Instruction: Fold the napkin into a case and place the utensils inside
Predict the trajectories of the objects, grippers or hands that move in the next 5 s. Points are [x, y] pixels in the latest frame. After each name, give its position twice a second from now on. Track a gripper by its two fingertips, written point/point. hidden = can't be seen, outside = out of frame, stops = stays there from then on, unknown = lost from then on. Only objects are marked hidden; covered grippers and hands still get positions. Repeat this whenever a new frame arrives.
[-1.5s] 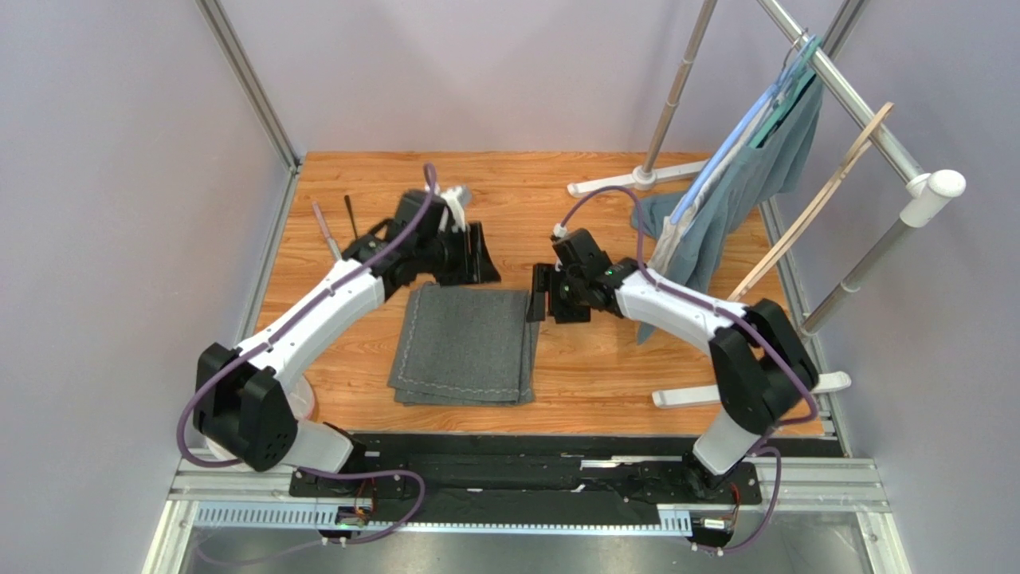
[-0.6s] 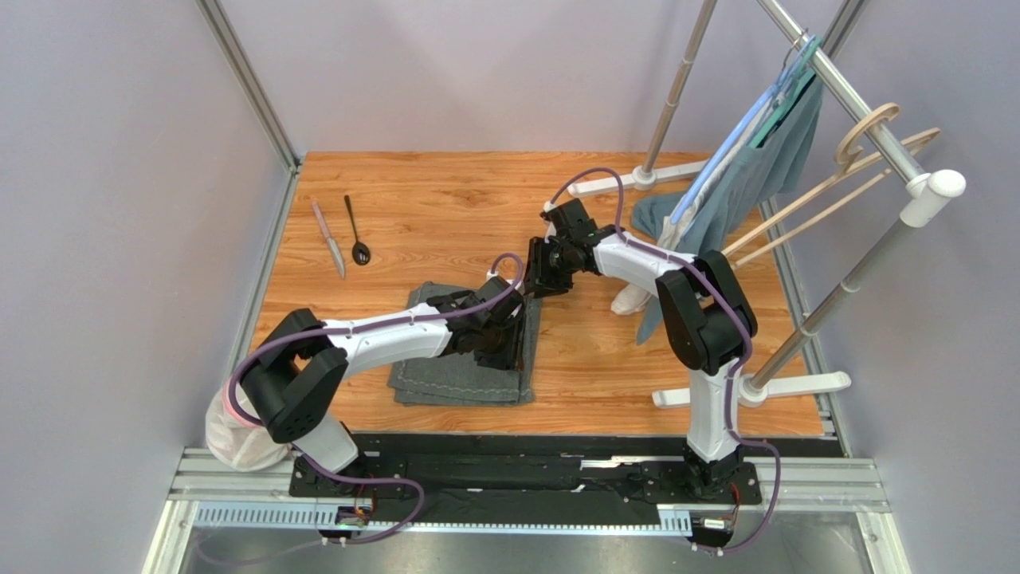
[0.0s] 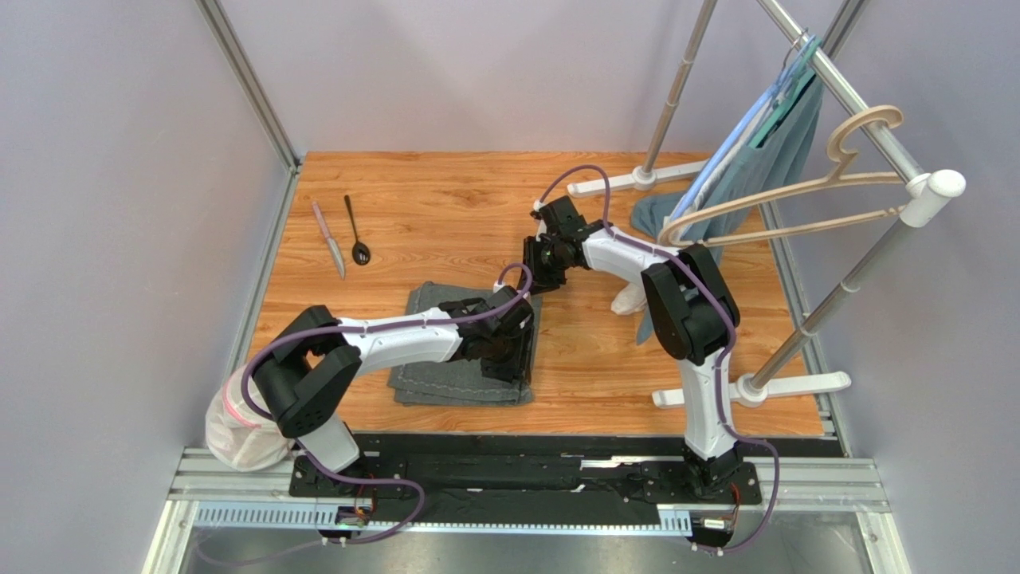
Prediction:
robot's left gripper: [514, 380]/[530, 381] [513, 372]/[533, 373] [522, 358]/[542, 360] [535, 304]/[551, 307] [537, 305]/[548, 308] [538, 308]/[538, 308] [545, 302]/[545, 302] [546, 310]/[547, 310] [524, 322]/[534, 324] [522, 394]/[533, 398] [511, 397]/[521, 401]
robot's right gripper: [519, 292]/[527, 292] [528, 282]/[529, 282] [538, 298]/[547, 299] [566, 306]/[566, 306] [555, 309]/[555, 309] [552, 310]/[552, 310] [551, 310]/[552, 310] [552, 310]/[552, 310] [565, 306]/[568, 307] [539, 381]/[543, 381] [529, 396]/[530, 396]

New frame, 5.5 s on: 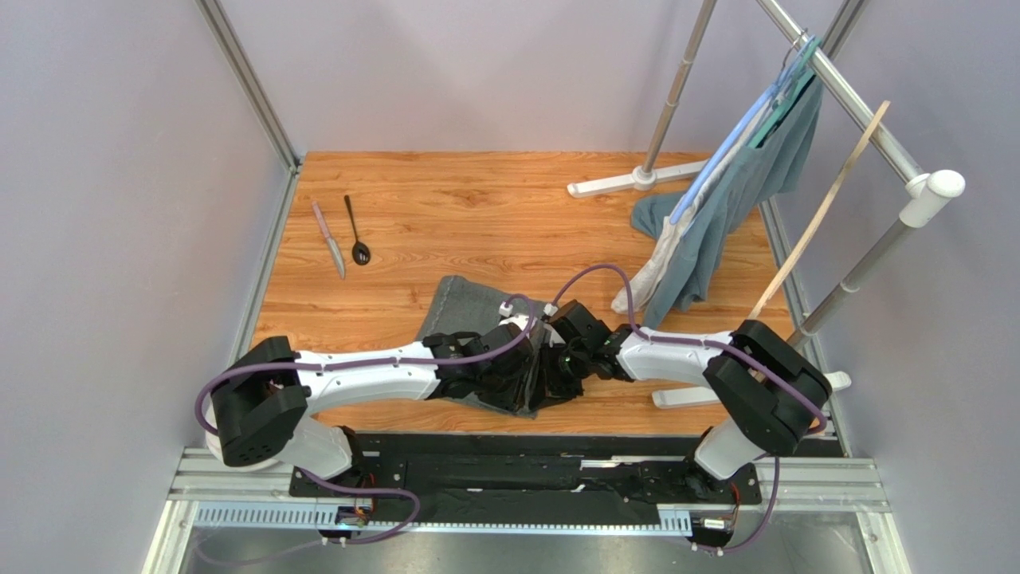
gray cloth napkin: [484, 348] [484, 348] [485, 348] [487, 348] [486, 351] [485, 352] [491, 351] [512, 341] [513, 341] [515, 341] [522, 345]
robot's left gripper: [511, 400]/[523, 404] [513, 408]/[524, 412] [515, 408]/[515, 408] [525, 409]/[525, 409] [529, 411]/[533, 413] [505, 360]/[505, 360] [515, 339]/[515, 339] [478, 318]/[478, 318] [462, 303]/[462, 303] [456, 301]/[456, 301] [455, 299]/[455, 299]
robot's right gripper: [530, 407]/[530, 407] [527, 408]/[528, 408] [527, 408]/[527, 408] [527, 408]/[527, 408] [536, 408]/[536, 408] [539, 393]/[540, 393] [536, 409]/[537, 409] [581, 365]/[582, 365] [563, 362]/[563, 362] [570, 369]/[570, 369] [581, 370]/[581, 370]

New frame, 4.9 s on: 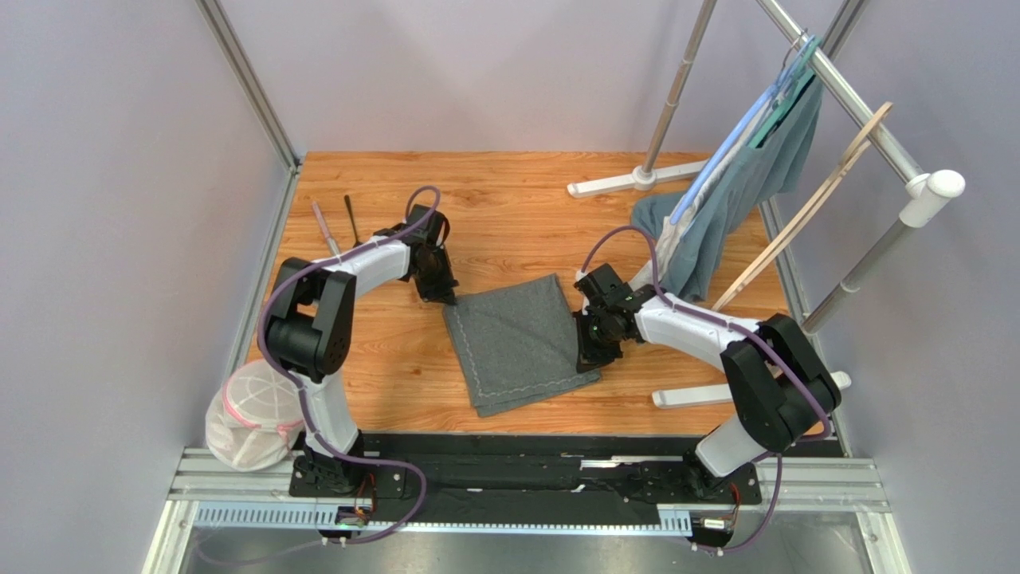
gray cloth napkin: [521, 344] [526, 346] [528, 348] [528, 348] [528, 346] [524, 347] [514, 351] [507, 356] [502, 359] stops
robot's left gripper: [454, 301]/[454, 301] [449, 289]/[449, 289] [453, 318]/[460, 315] [434, 308]/[449, 301] [380, 306]/[393, 294] [376, 312]/[389, 299] [384, 321]/[398, 309] [423, 340]/[436, 327] [439, 359]/[454, 341] [449, 348]/[449, 348] [451, 348]/[451, 348]
robot's right gripper: [579, 369]/[579, 369] [587, 370]/[588, 370] [593, 372]/[594, 372] [515, 352]/[548, 334] [456, 368]/[486, 349] [468, 365]/[477, 361] [455, 368]/[455, 368] [453, 365]/[453, 365] [447, 362]/[447, 362] [449, 364]/[456, 364] [478, 338]/[486, 339]

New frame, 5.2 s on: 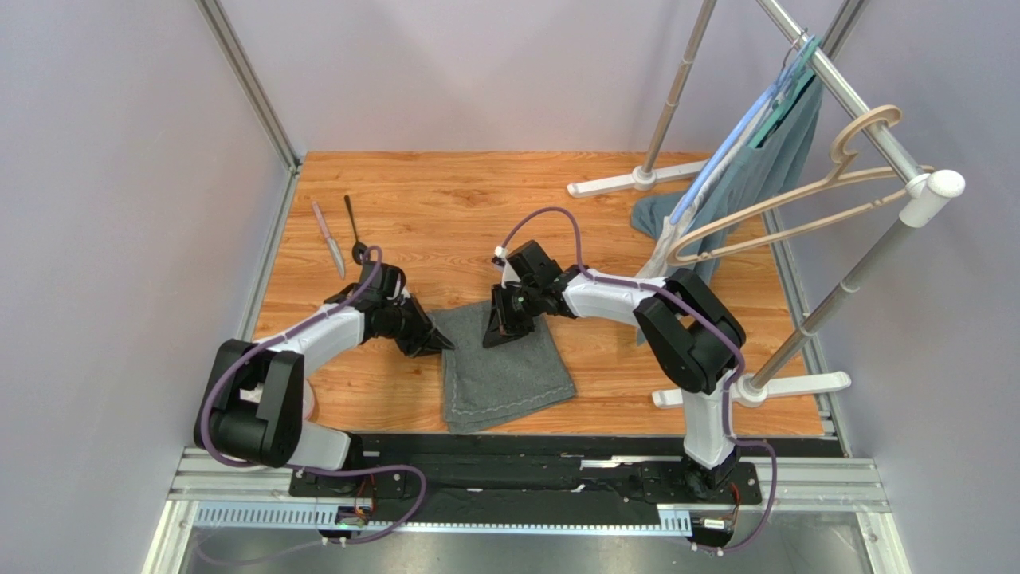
gray cloth napkin: [502, 364] [508, 362] [513, 361] [516, 359] [517, 357] stops
robot's left gripper: [452, 348]/[452, 348] [468, 338]/[468, 338] [488, 338]/[488, 338] [493, 340]/[493, 340] [498, 339]/[498, 339] [498, 338]/[498, 338] [485, 311]/[498, 306] [484, 325]/[484, 324] stops
robot's right gripper: [485, 344]/[485, 344] [484, 349]/[484, 349] [488, 344]/[488, 344] [511, 350]/[511, 350] [497, 342]/[498, 342] [494, 345]/[495, 345] [502, 347]/[503, 347] [504, 346]/[504, 346] [502, 348]/[502, 348] [490, 356]/[490, 356] [525, 374]/[525, 374]

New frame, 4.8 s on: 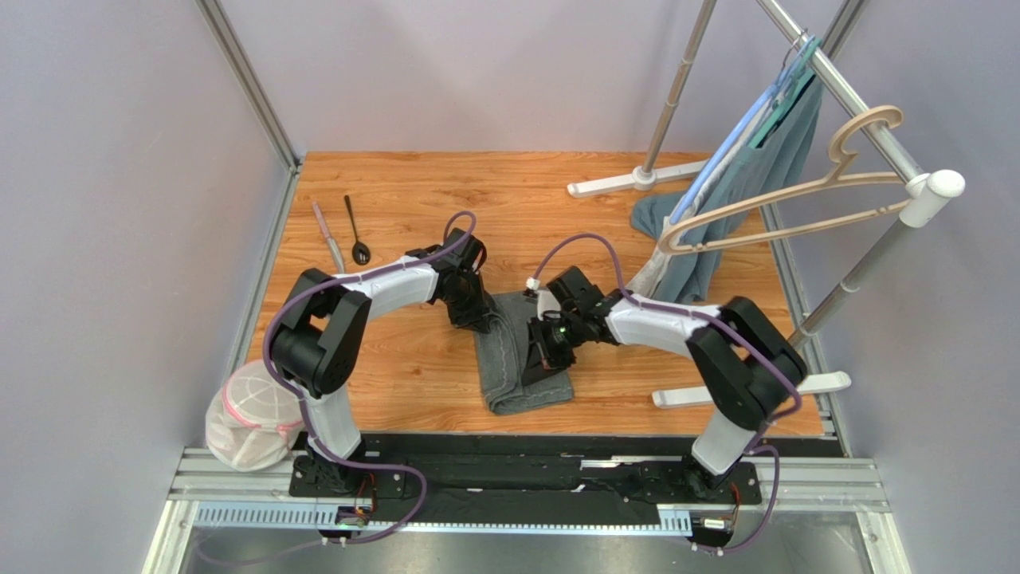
robot's left gripper: [489, 330]/[489, 330] [486, 329]/[486, 329] [491, 315]/[491, 315] [485, 343]/[485, 343] [471, 293]/[482, 292] [467, 302]/[477, 301] [476, 304]/[485, 304] [483, 302]/[494, 302] [489, 300]/[489, 300] [506, 302]/[506, 302] [515, 294]/[515, 294]
robot's right gripper: [523, 382]/[523, 382] [498, 356]/[498, 356] [515, 398]/[515, 398] [513, 382]/[513, 382] [497, 333]/[499, 333] [494, 319]/[495, 319] [500, 313]/[501, 313] [499, 311]/[500, 311] [501, 310]/[502, 310] [505, 305]/[506, 305] [513, 333]/[514, 333]

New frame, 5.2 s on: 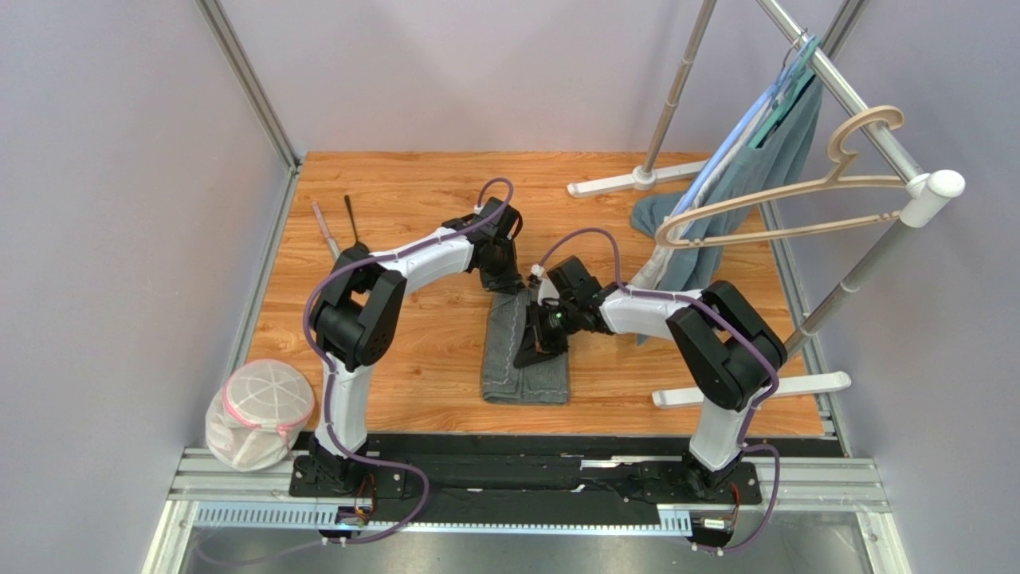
beige clothes hanger: [814, 199] [814, 197] [814, 195] [813, 196] [814, 199] [819, 210] [833, 237] [827, 230] [841, 236] [832, 230] [835, 230]
robot's left gripper: [517, 292]/[517, 292] [511, 292]/[524, 290] [489, 340]/[489, 340] [503, 361]/[503, 361] [508, 392]/[508, 392] [513, 342]/[529, 343] [562, 364]/[587, 373] [554, 378]/[568, 383] [544, 386]/[544, 386] [548, 380]/[548, 380] [554, 389]/[554, 389]
robot's right gripper: [515, 363]/[515, 363] [523, 367]/[524, 367] [504, 338]/[504, 338] [489, 337]/[489, 337] [485, 339]/[485, 339] [547, 280]/[574, 287] [566, 298]/[594, 306] [567, 299]/[596, 306] [558, 316]/[587, 328] [543, 323]/[567, 337] [546, 324]/[555, 329]

